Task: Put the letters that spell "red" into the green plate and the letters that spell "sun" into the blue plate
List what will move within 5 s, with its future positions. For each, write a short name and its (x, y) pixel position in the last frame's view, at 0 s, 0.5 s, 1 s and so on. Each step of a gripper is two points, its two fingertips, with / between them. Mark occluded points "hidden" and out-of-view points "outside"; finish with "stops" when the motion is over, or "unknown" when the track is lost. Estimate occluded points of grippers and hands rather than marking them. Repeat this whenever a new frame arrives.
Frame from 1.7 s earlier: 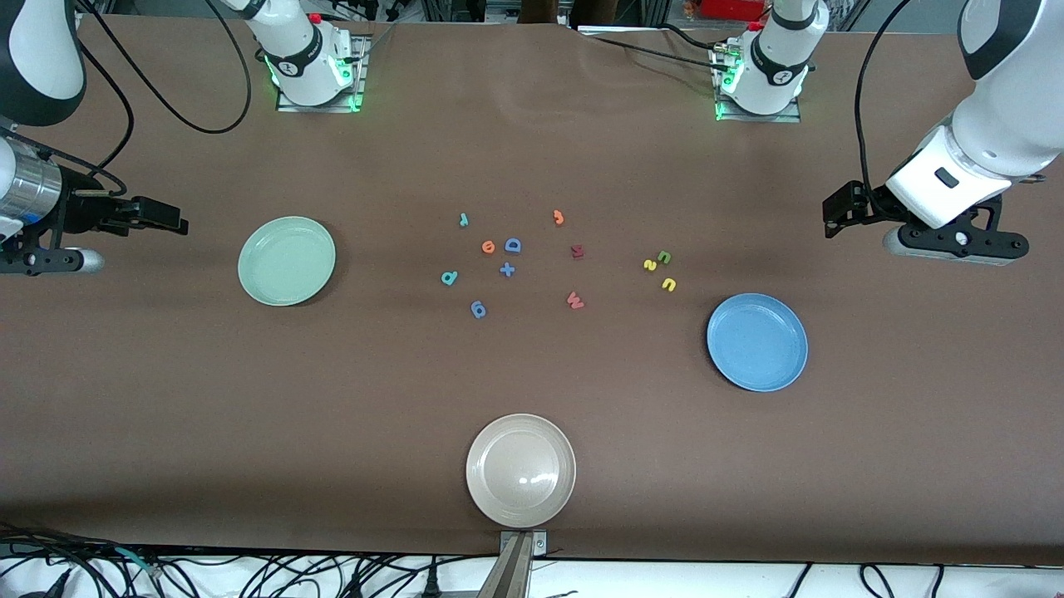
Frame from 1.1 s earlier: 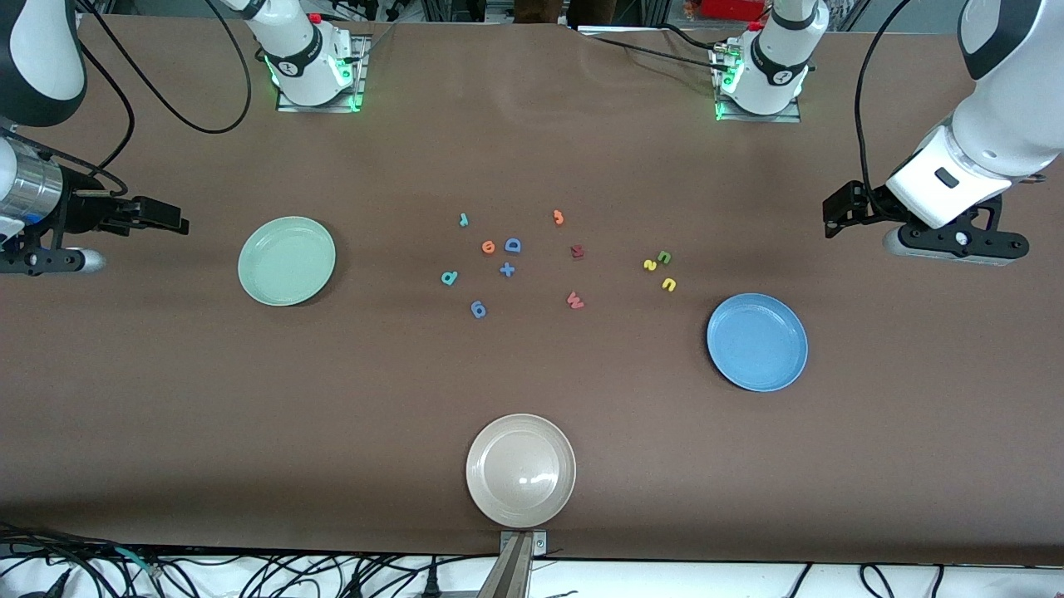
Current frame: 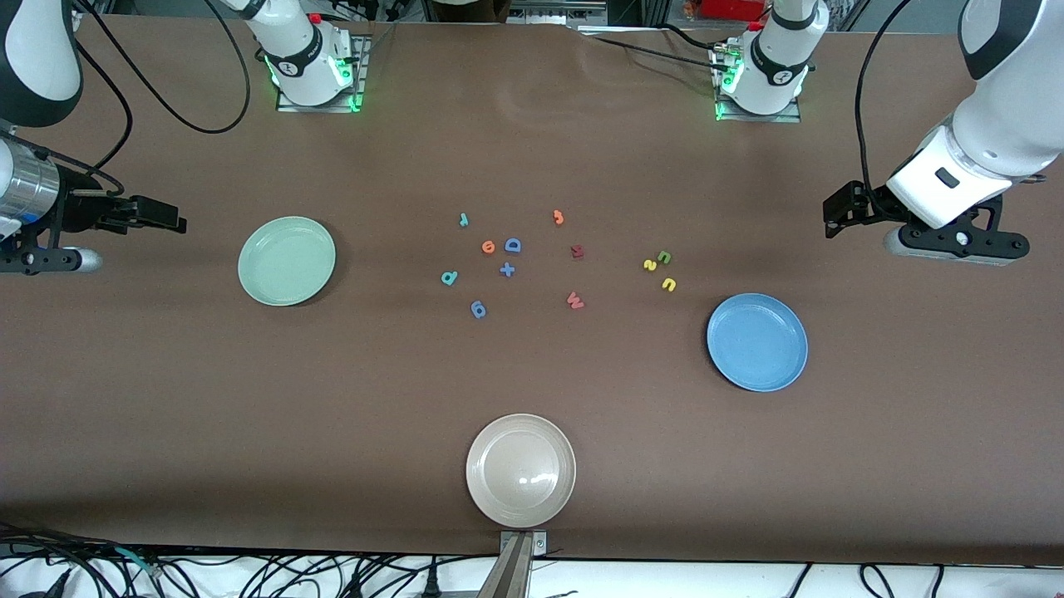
robot's left gripper: (830, 231)/(895, 238) (830, 231)/(895, 238) (829, 231)/(895, 238) (817, 235)/(880, 244) (724, 238)/(778, 249) (666, 240)/(712, 250) (649, 241)/(689, 252) (645, 247)/(681, 257) (648, 252)/(675, 261) (655, 257)/(667, 261) (679, 255)/(691, 258)
robot's right gripper: (129, 229)/(183, 228) (130, 227)/(184, 226) (132, 228)/(185, 227) (134, 229)/(187, 229) (139, 228)/(192, 231) (209, 229)/(259, 239) (321, 237)/(370, 249) (389, 232)/(435, 241) (418, 220)/(459, 229) (438, 212)/(477, 221) (445, 214)/(475, 222)

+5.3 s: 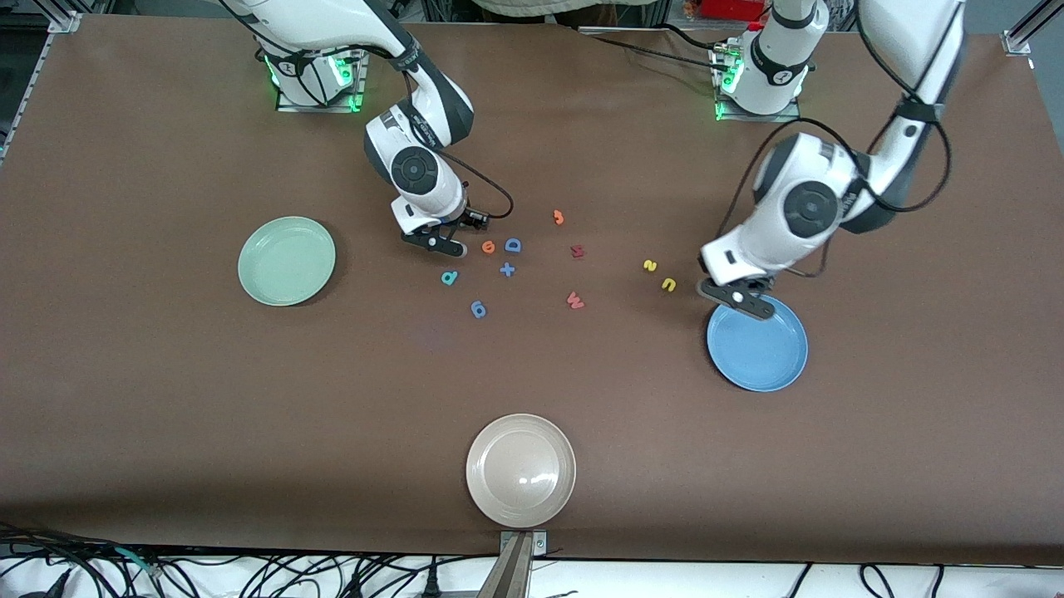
robot's left gripper: (711, 276)/(723, 281) (751, 319)/(763, 327) (739, 312)/(775, 333) (695, 292)/(736, 315) (653, 278)/(692, 296) (654, 279)/(692, 296) (658, 280)/(686, 293) (665, 285)/(678, 291) (678, 294)/(689, 299) (697, 303)/(709, 309) (734, 313)/(757, 326)
robot's right gripper: (450, 217)/(477, 225) (458, 220)/(474, 225) (463, 222)/(470, 224) (461, 223)/(468, 225) (394, 222)/(402, 225) (306, 235)/(314, 236) (289, 249)/(297, 250) (295, 250)/(303, 251) (295, 248)/(307, 249) (282, 239)/(320, 244) (320, 249)/(359, 256)

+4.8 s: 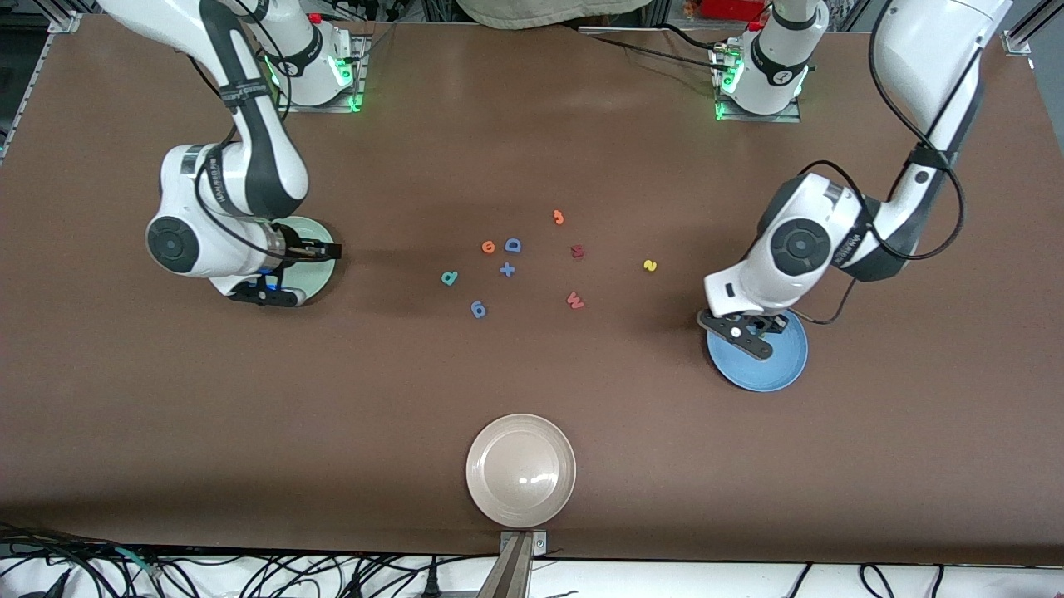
robot's left gripper: (730, 314)/(741, 321) (724, 306)/(761, 329) (689, 292)/(731, 313) (641, 261)/(683, 270) (631, 253)/(671, 261) (632, 256)/(671, 263) (637, 258)/(661, 263) (643, 262)/(655, 265) (652, 273)/(664, 275) (679, 284)/(692, 288) (728, 305)/(740, 311)
robot's right gripper: (296, 245)/(334, 249) (362, 257)/(400, 271) (423, 269)/(454, 290) (431, 269)/(461, 290) (436, 272)/(459, 288) (444, 276)/(454, 283) (426, 269)/(437, 276) (338, 257)/(350, 262) (270, 258)/(283, 261) (269, 252)/(281, 255) (261, 251)/(286, 256)

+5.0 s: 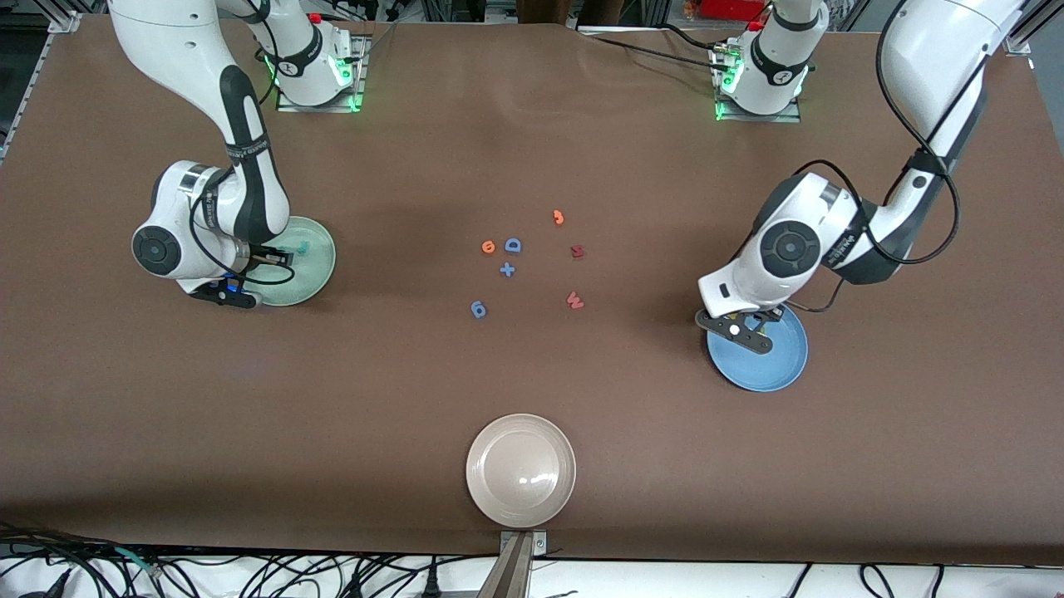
robot's left gripper: (727, 305)/(740, 311) (724, 316)/(739, 324) (720, 314)/(759, 334) (728, 306)/(774, 328) (775, 291)/(832, 310) (824, 278)/(888, 292) (892, 238)/(965, 249) (872, 223)/(939, 235) (886, 207)/(951, 215) stops
robot's right gripper: (262, 251)/(286, 256) (261, 242)/(298, 252) (332, 232)/(367, 248) (405, 228)/(437, 250) (453, 234)/(482, 256) (470, 234)/(497, 257) (475, 230)/(500, 252) (485, 237)/(498, 248) (484, 237)/(493, 244) (427, 229)/(437, 236) (334, 231)/(345, 237)

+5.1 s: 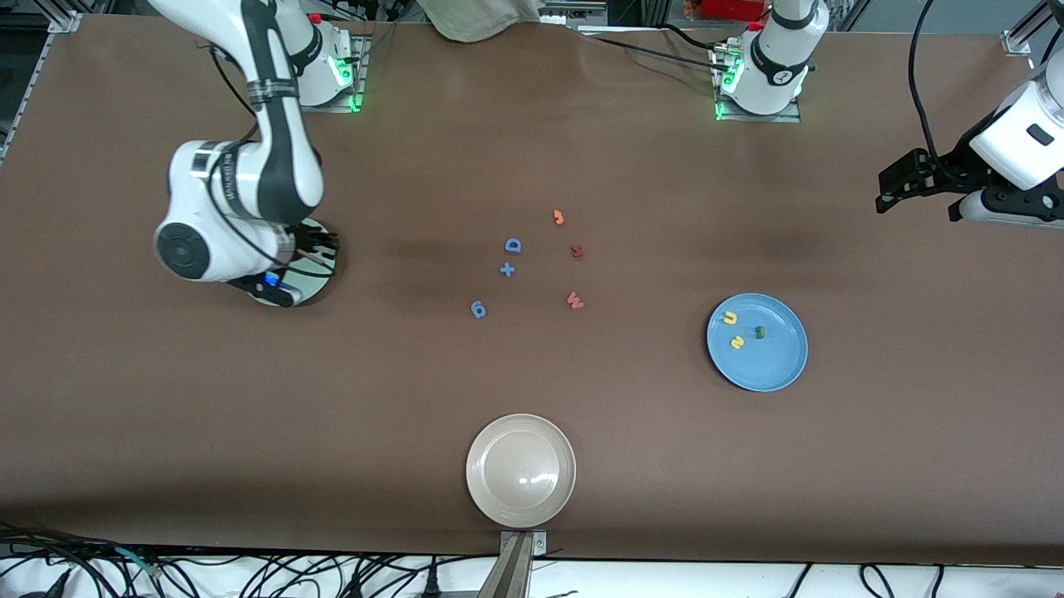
robot's right gripper: (323, 232)/(335, 237) (278, 249)/(290, 252) (282, 262)/(293, 264) (285, 264)/(296, 267) (271, 262)/(307, 270) (253, 256)/(295, 266) (224, 248)/(268, 258) (214, 247)/(260, 257) (184, 242)/(233, 251) (170, 237)/(220, 245) (170, 244)/(219, 251)

